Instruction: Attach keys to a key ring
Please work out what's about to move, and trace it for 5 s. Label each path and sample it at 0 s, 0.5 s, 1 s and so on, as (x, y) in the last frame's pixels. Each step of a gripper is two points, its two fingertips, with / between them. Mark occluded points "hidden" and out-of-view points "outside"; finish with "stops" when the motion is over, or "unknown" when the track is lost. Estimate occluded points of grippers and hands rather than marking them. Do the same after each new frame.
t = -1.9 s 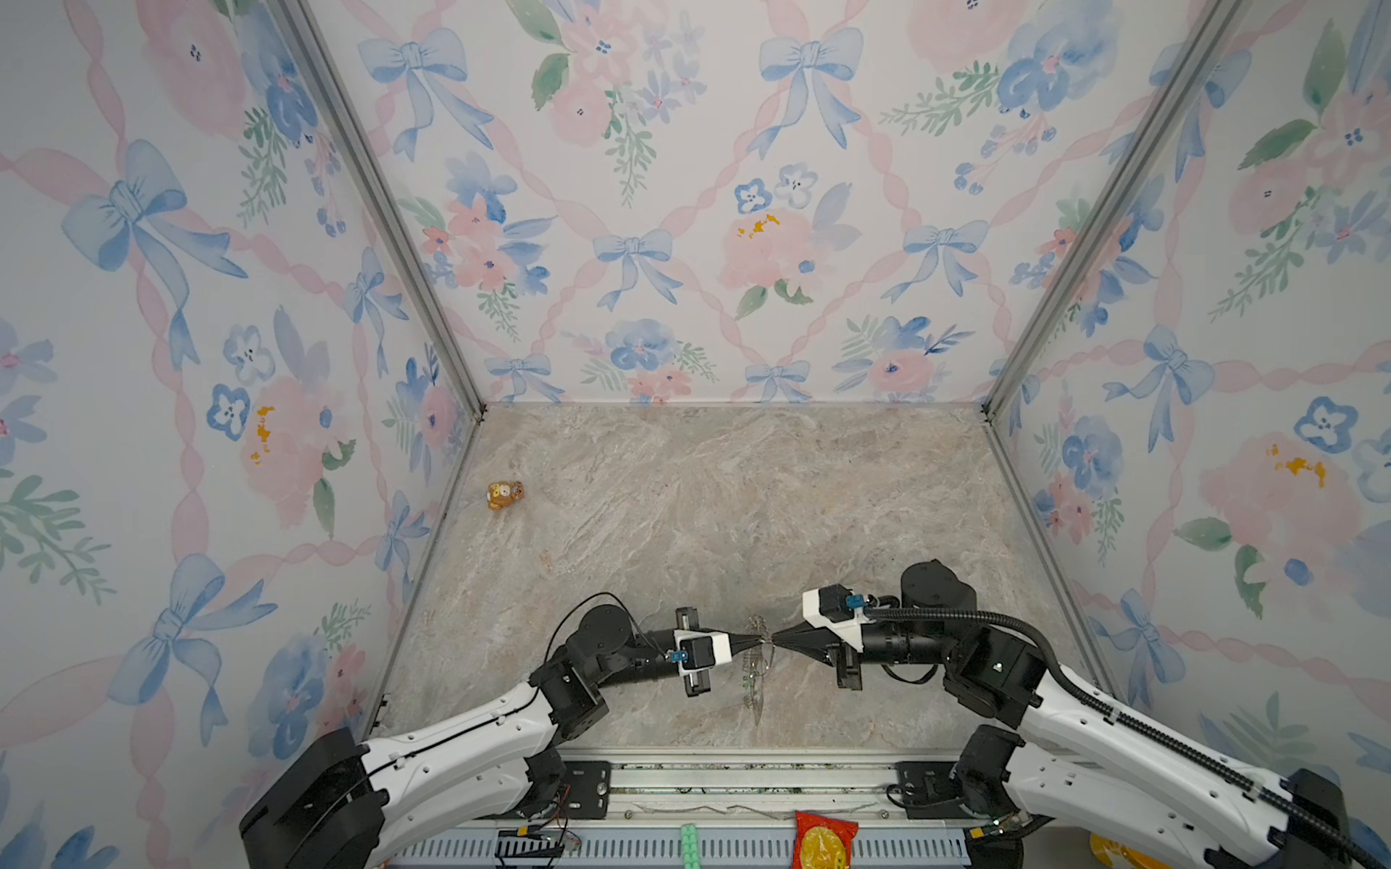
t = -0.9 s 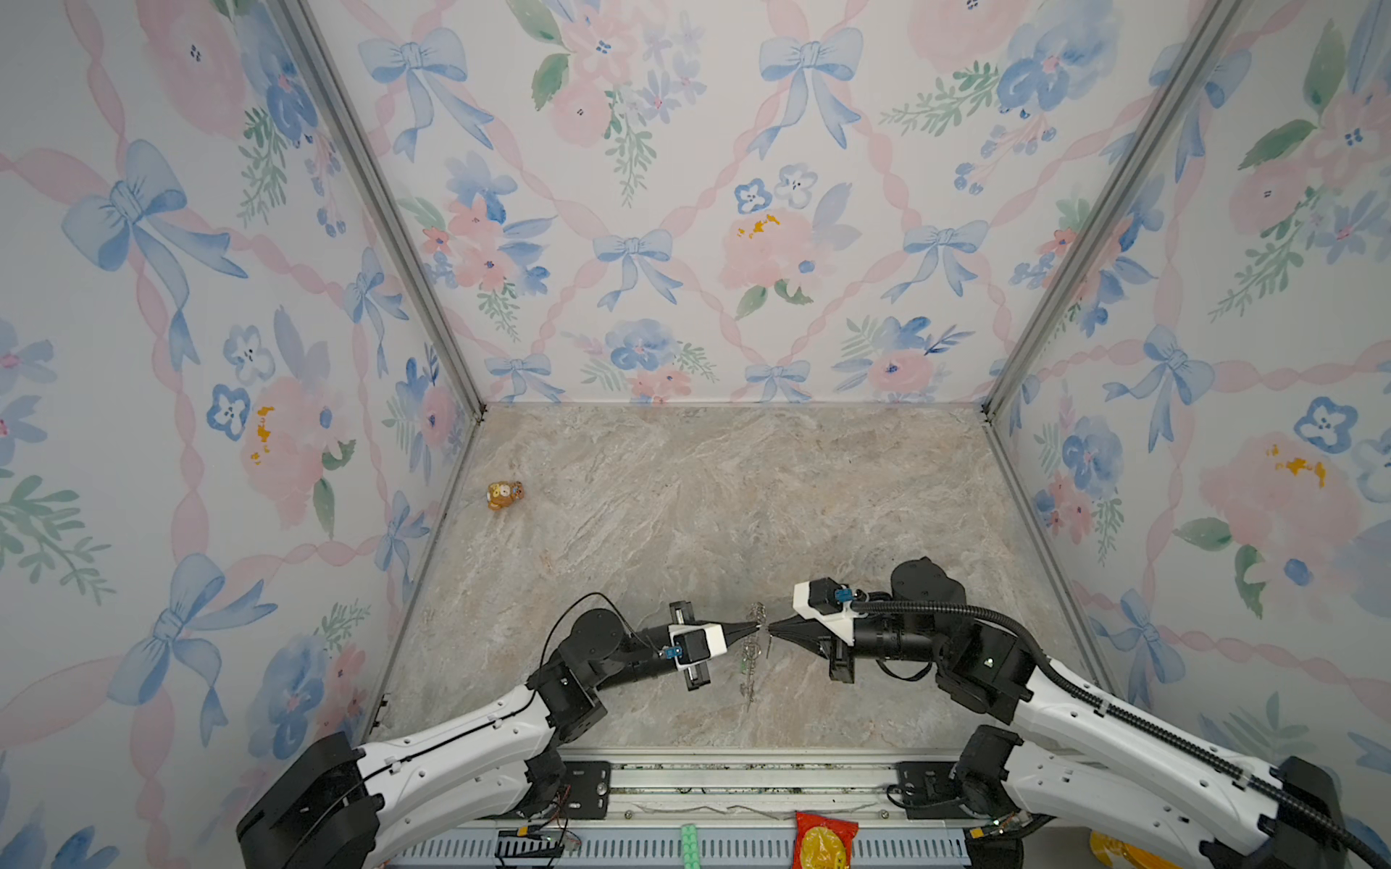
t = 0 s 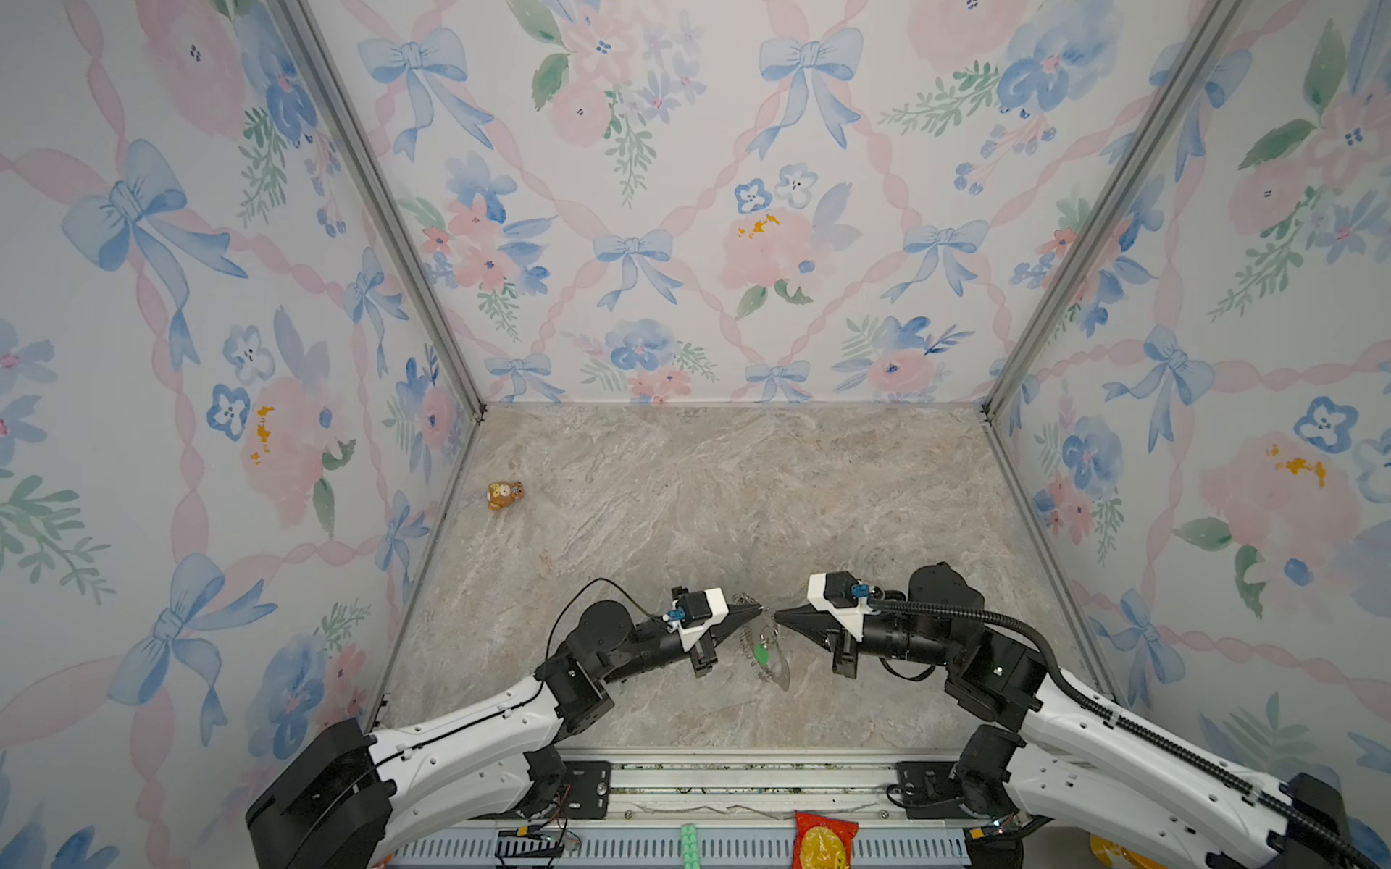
metal disc with key rings: (763, 643) (763, 651) (763, 656) (758, 668) (760, 679) (756, 683) (758, 670) (760, 650) stops
key with green tag: (761, 652) (759, 661) (759, 667) (754, 676) (757, 689) (750, 696) (751, 678) (755, 658) stops
key with pale teal head: (774, 630) (775, 633) (778, 634) (779, 642) (776, 654) (774, 663) (774, 649) (784, 626) stops
robot's left gripper: (759, 609)/(759, 610) (763, 614)/(763, 616) (766, 620)/(766, 621) (764, 636)/(764, 638) (762, 659)/(762, 660) (758, 664)/(758, 666) (763, 644)/(763, 646) (767, 613)/(767, 614) stops
robot's right gripper: (777, 616)/(777, 616) (778, 619)/(778, 619) (780, 622)/(780, 621) (783, 627)/(783, 627) (779, 641)/(779, 640) (775, 654)/(775, 653) (777, 640)/(777, 639) (787, 609)/(787, 608) stops

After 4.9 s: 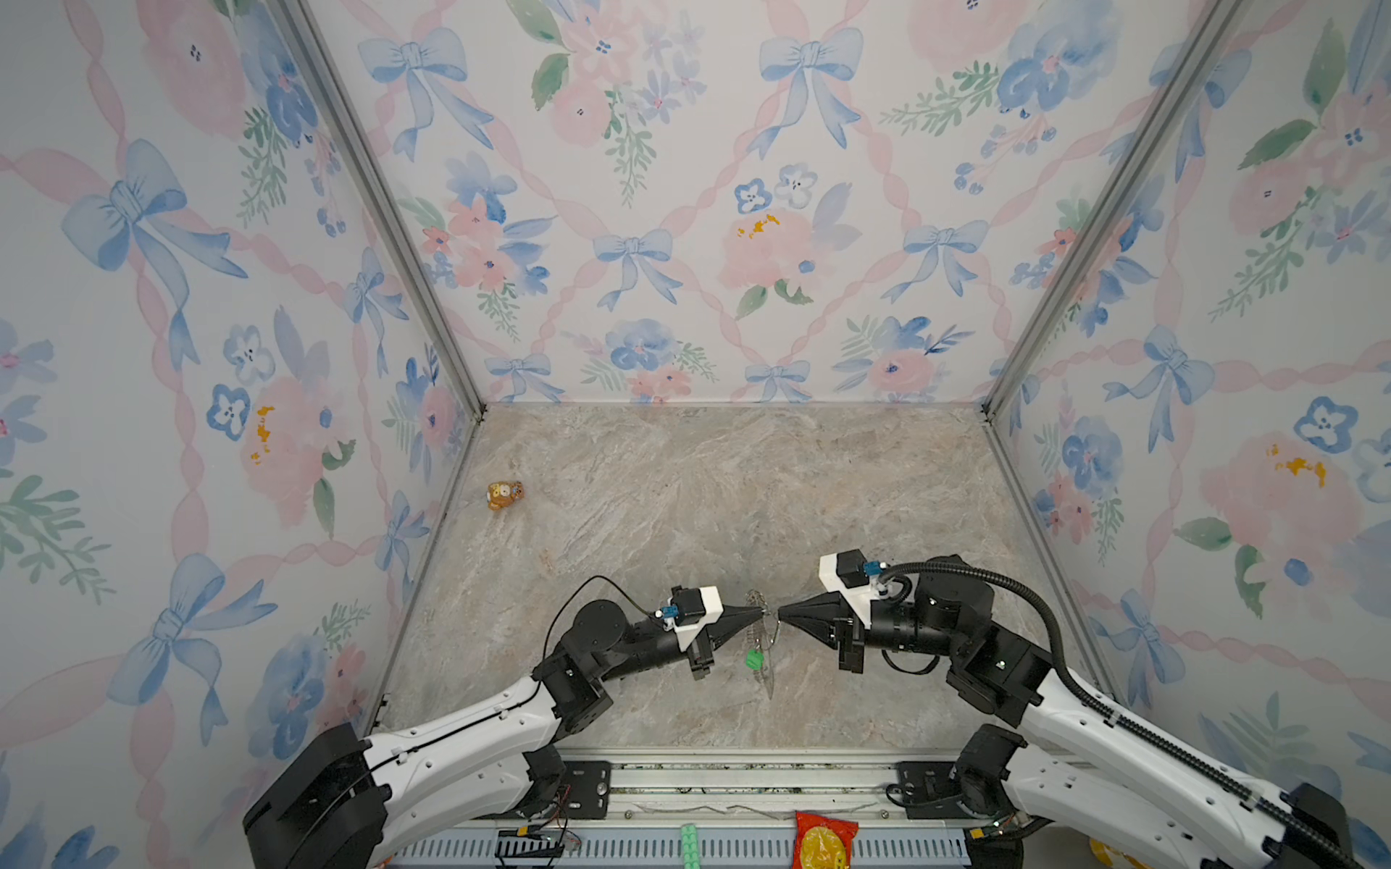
metal disc with key rings: (763, 645) (761, 652) (760, 658) (759, 665) (754, 669) stops
key with green tag: (754, 658) (753, 664) (751, 670) (750, 676) (739, 676) (728, 676) (719, 676) (714, 677) (709, 678) (707, 681) hidden
robot's left gripper: (761, 612)/(761, 613) (763, 628)/(763, 630) (764, 632)/(764, 634) (762, 626)/(763, 628) (755, 605)/(756, 606) (758, 612)/(759, 613) (761, 601)/(761, 602) (691, 593)/(706, 597) (684, 656)/(702, 660) (680, 667)/(689, 668) (694, 657)/(695, 658)

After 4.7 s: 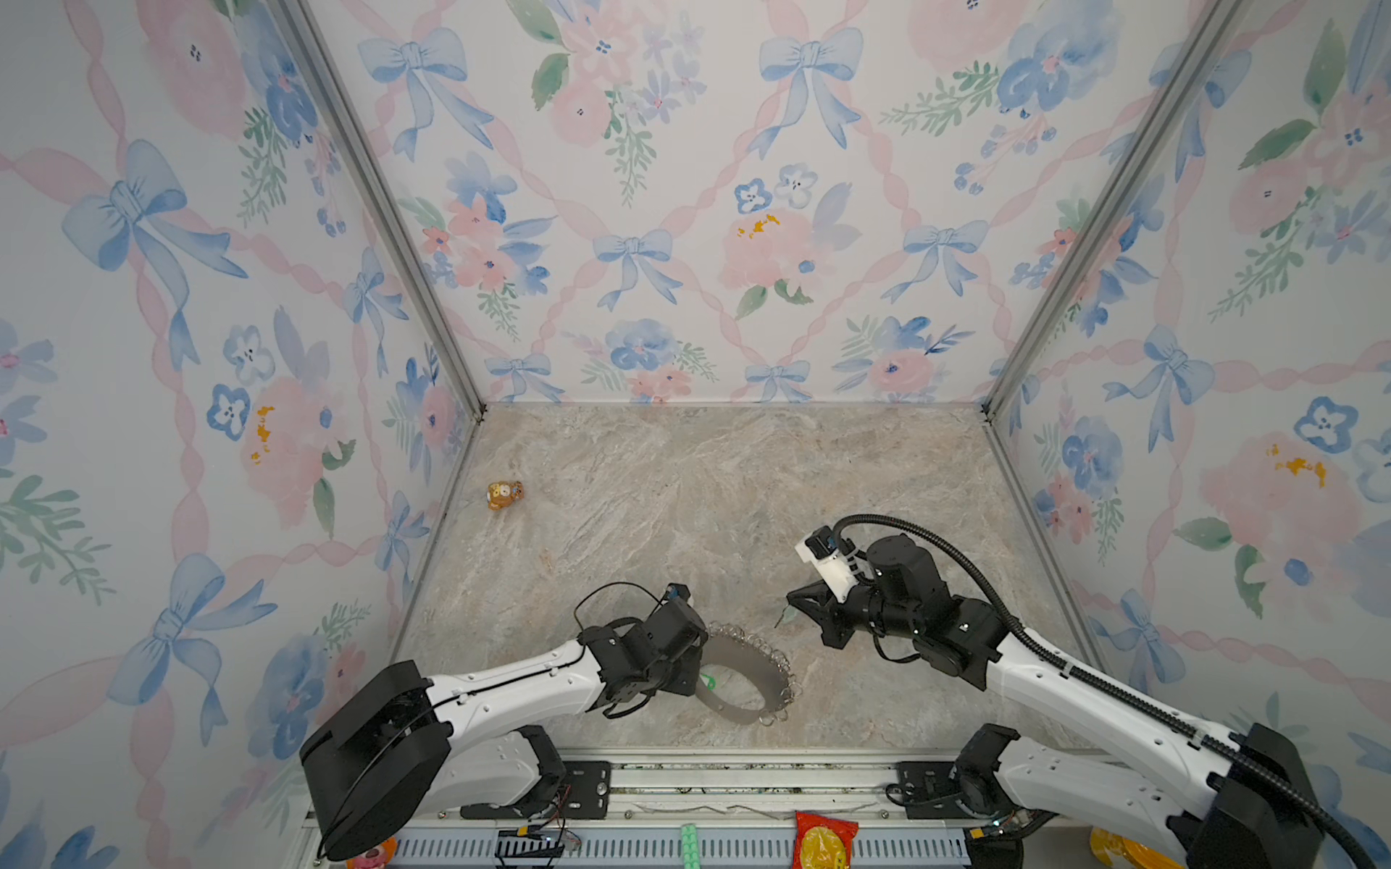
metal disc with key rings: (739, 673) (750, 667) (766, 687) (769, 693) (769, 693) (769, 693) (770, 693) (772, 696) (772, 704) (758, 680) (752, 672)
robot's left gripper: (686, 664)/(687, 665) (706, 647)/(707, 647) (712, 678)/(713, 678) (702, 667)/(716, 672) (697, 665)/(707, 665) (697, 673)/(707, 673) (702, 678)/(711, 678) (708, 675)/(716, 675) (716, 675)/(717, 675) (720, 636)/(721, 636) (733, 623)/(734, 624)

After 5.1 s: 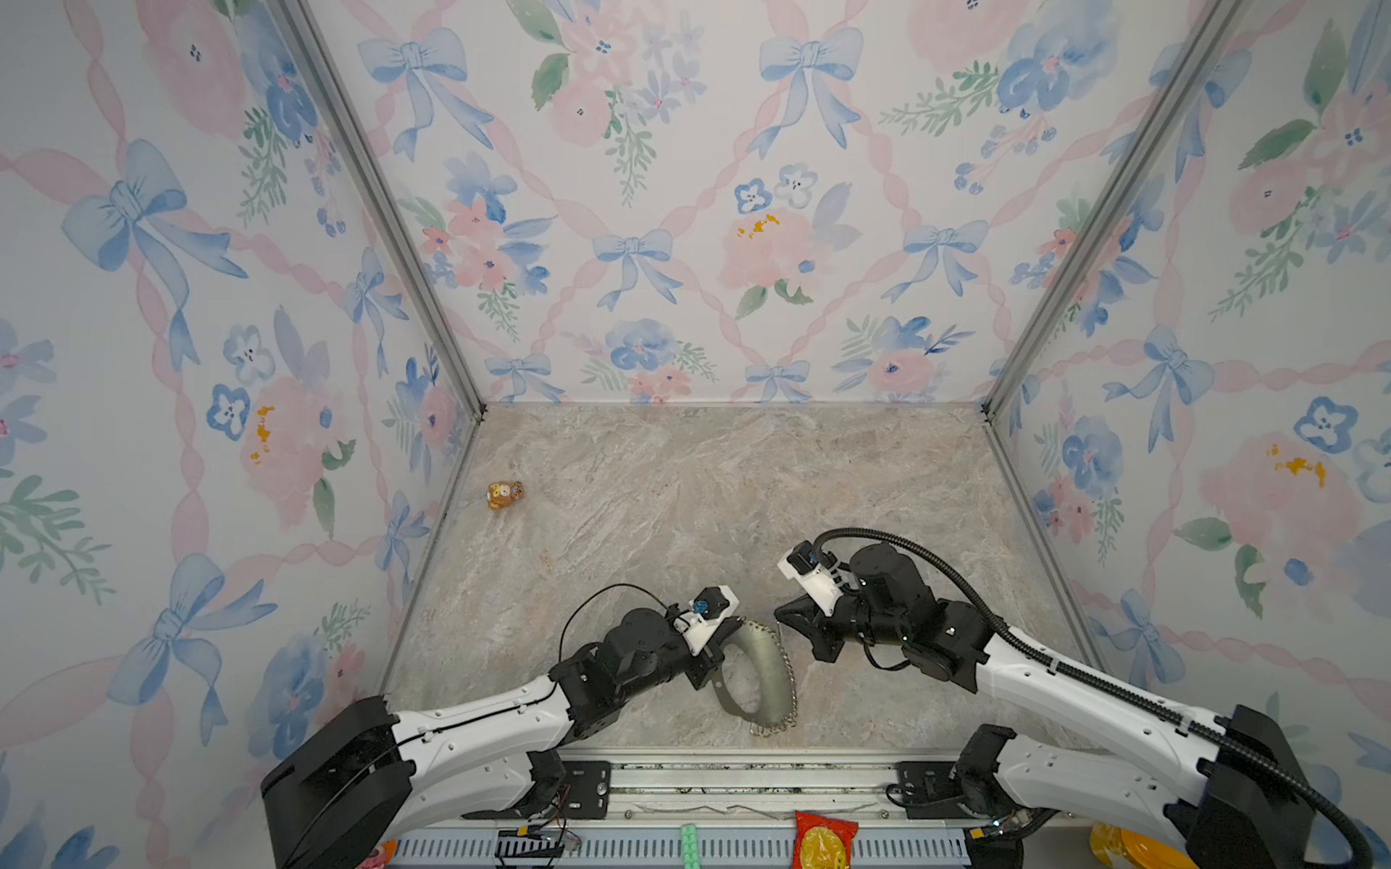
metal disc with key rings: (752, 671) (746, 624) (753, 624) (752, 632) (749, 626) (754, 620) (753, 616) stops
key with pale teal head: (774, 626) (772, 628) (776, 622) (779, 613) (778, 605) (773, 603) (768, 601) stops
robot's left gripper: (739, 621)/(739, 622) (754, 606)/(754, 607) (758, 603)/(759, 604) (761, 610)/(762, 611) (759, 598)/(759, 600) stops
robot's right gripper: (776, 616)/(776, 615) (776, 616)/(776, 615) (780, 610)/(780, 610) (778, 605)/(778, 604) (780, 586)/(780, 586) (774, 588)/(774, 588) (771, 586)/(771, 586) stops

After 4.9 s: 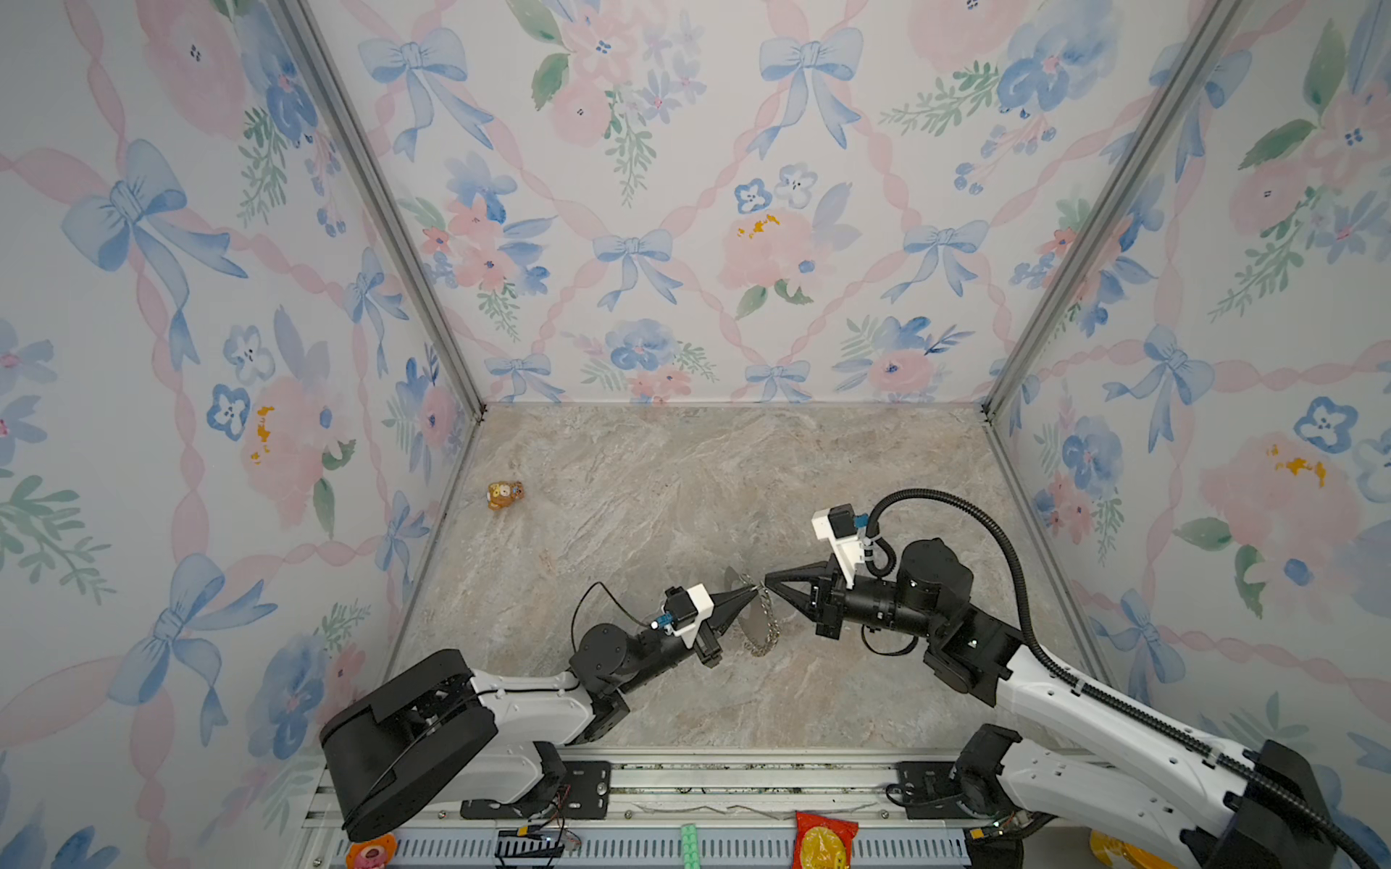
metal disc with key rings: (748, 610) (741, 604) (744, 609) (744, 611) (743, 609) (742, 607) (738, 600) (740, 596) (748, 599) (754, 614) (759, 644)
key with pale teal head: (761, 597) (759, 595) (759, 595) (757, 595) (756, 594) (755, 591) (751, 586) (750, 584) (750, 590) (751, 609) (755, 637)
robot's right gripper: (765, 581)/(766, 580) (762, 582)/(762, 582) (762, 582)/(762, 582) (762, 582)/(762, 582) (761, 581)/(762, 581) (758, 576)/(759, 576) (758, 571)/(758, 571) (750, 571)/(750, 571) (759, 575)/(759, 575) (750, 603)/(754, 593) (788, 603)/(792, 593)

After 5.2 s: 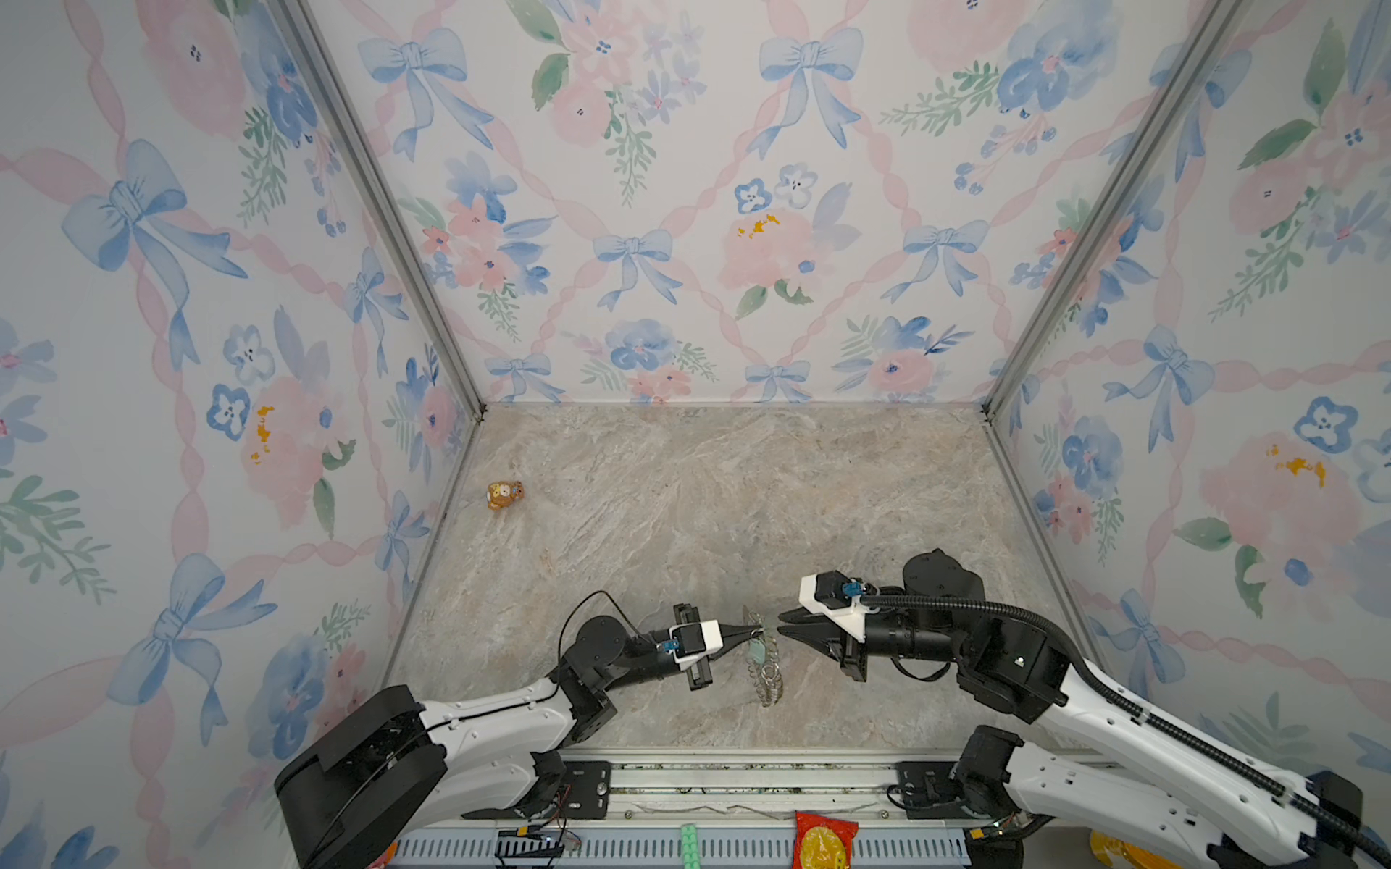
metal disc with key rings: (761, 658) (759, 658) (761, 659) (765, 650) (772, 641) stops
key with pale teal head: (756, 650) (756, 663) (759, 663) (767, 651) (775, 637) stops
robot's left gripper: (760, 630)/(760, 632) (764, 643)/(764, 645) (763, 645)/(764, 646) (760, 624)/(764, 640) (754, 583)/(763, 600) (764, 602)/(773, 614) (770, 607)/(775, 613) (772, 610)/(772, 610) (768, 615)/(769, 615) (760, 613)/(766, 621) (762, 611)/(772, 628)
robot's right gripper: (778, 630)/(780, 619) (768, 649)/(769, 639) (768, 646)/(768, 645) (778, 635)/(778, 634) (789, 619)/(789, 618) stops

